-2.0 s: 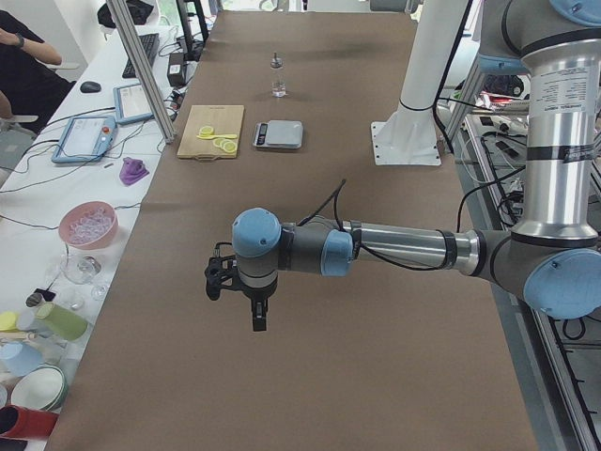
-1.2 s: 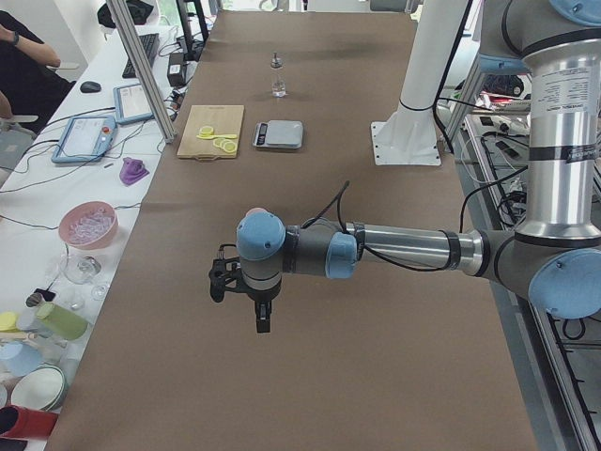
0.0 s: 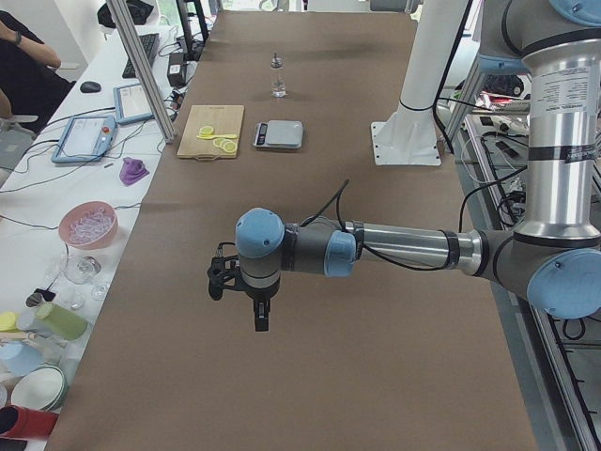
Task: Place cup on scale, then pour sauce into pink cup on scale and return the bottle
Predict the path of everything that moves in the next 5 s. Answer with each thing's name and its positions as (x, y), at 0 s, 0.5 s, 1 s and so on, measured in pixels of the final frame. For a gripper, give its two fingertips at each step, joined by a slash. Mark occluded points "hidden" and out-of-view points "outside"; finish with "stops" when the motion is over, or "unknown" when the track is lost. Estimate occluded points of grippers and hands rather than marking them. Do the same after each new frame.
robot's left gripper: (262, 324)/(263, 289) (262, 324)/(263, 289) (262, 324)/(263, 289) (262, 323)/(263, 288) (251, 307)/(254, 274) (224, 261)/(230, 230) (243, 227)/(242, 203) (252, 232)/(251, 210) (256, 239)/(255, 219) (257, 237)/(256, 224) (257, 233)/(257, 228)

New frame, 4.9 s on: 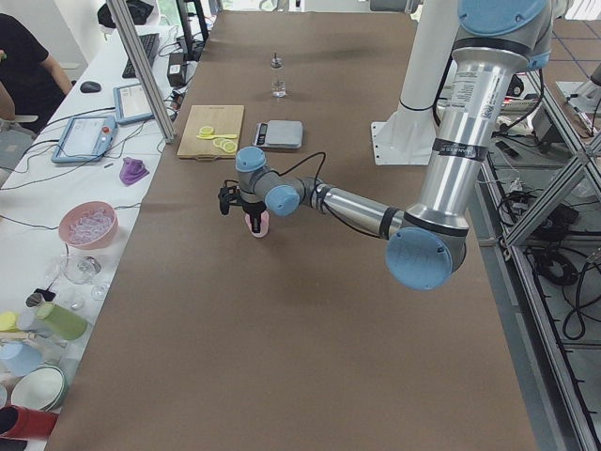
pink cup: (257, 224) (261, 216) (262, 188) (263, 157) (264, 127) (268, 123) (272, 122) (277, 122) (281, 123) stops
robot's left gripper: (257, 235)/(257, 226) (261, 221)/(261, 220) (257, 192)/(256, 191) (254, 151)/(254, 151) (269, 128)/(269, 127) (272, 120)/(272, 120) (277, 123)/(276, 123) (282, 125)/(282, 124) (286, 125)/(286, 125) stops

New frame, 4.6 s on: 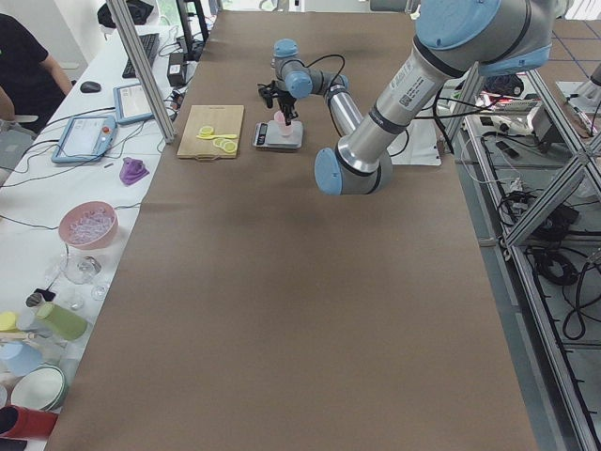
robot's left gripper: (288, 126)/(288, 125) (290, 126)/(290, 125) (293, 127)/(286, 118) (291, 122)/(282, 108) (288, 129)/(281, 114) (287, 139)/(281, 123) (284, 143)/(279, 127) (284, 147)/(279, 131) (282, 149)/(277, 133) stops
robot's right gripper: (297, 6)/(298, 0) (297, 6)/(298, 0) (297, 6)/(298, 0) (297, 6)/(297, 0) (300, 14)/(300, 9) (303, 37)/(304, 30) (301, 53)/(301, 45) (298, 64)/(298, 55) (292, 71)/(292, 63) (290, 77)/(288, 68) (287, 82)/(285, 71)

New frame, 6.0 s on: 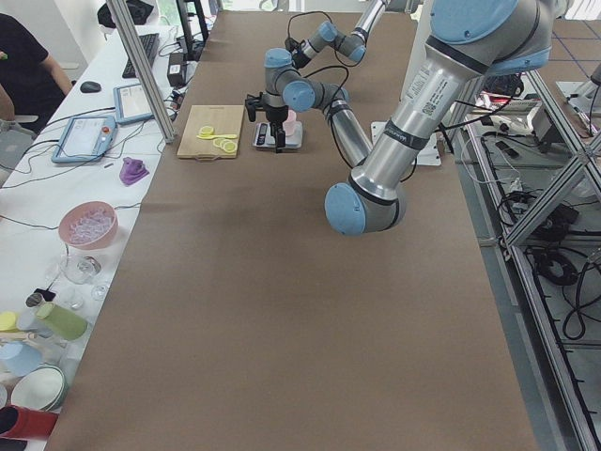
clear glass sauce bottle: hidden hidden hidden hidden hidden hidden hidden (271, 56) (275, 60) (278, 64) (282, 67)
robot's left gripper: (279, 153)/(274, 137) (278, 153)/(273, 137) (277, 152)/(272, 136) (276, 152)/(272, 136) (276, 152)/(272, 136) (266, 149)/(261, 132) (250, 150)/(247, 132) (246, 155)/(243, 137) (242, 162)/(241, 144) (240, 178)/(240, 158) (241, 196)/(242, 175)
robot's right gripper: (282, 85)/(280, 73) (277, 84)/(275, 72) (275, 84)/(273, 72) (274, 83)/(273, 75) (271, 78)/(270, 70) (264, 68)/(264, 60) (260, 69)/(259, 59) (265, 75)/(263, 63) (268, 74)/(265, 60) (275, 75)/(272, 60) (278, 75)/(276, 60)

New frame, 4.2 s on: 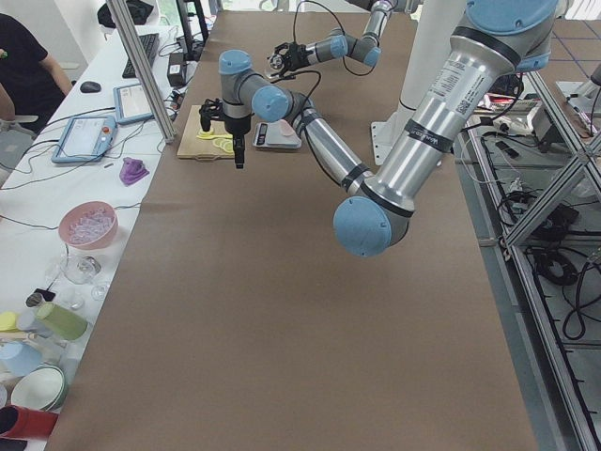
clear glass sauce bottle: (276, 62) (280, 65) (282, 69) (281, 76) (279, 79) stops
robot's left gripper: (240, 168)/(240, 149) (240, 185)/(241, 165) (244, 201)/(244, 180) (247, 211)/(246, 190) (248, 216)/(247, 195) stops
robot's right gripper: (271, 75)/(268, 60) (277, 76)/(274, 60) (279, 75)/(277, 60) (276, 82)/(274, 67) (274, 84)/(273, 70) stops

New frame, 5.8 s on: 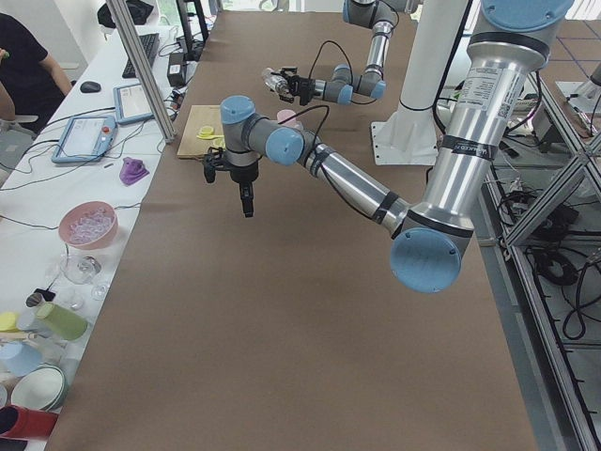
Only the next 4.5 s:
clear glass sauce bottle: (276, 83) (270, 78) (265, 69) (262, 57) (258, 45) (260, 41) (265, 41) (267, 47) (269, 49) (269, 52)
robot's left gripper: (249, 216)/(248, 195) (248, 216)/(247, 195) (247, 217)/(246, 196) (245, 215)/(244, 193) (244, 209)/(243, 187) (244, 205)/(243, 184) (244, 201)/(243, 179) (242, 190)/(239, 168) stops
robot's right gripper: (270, 88)/(271, 73) (265, 87)/(265, 71) (260, 78)/(260, 63) (256, 68)/(256, 56) (253, 54)/(254, 45) (256, 44)/(260, 37) (260, 47)/(265, 40) (263, 53)/(267, 46) (264, 56)/(268, 49) (265, 58)/(269, 51)

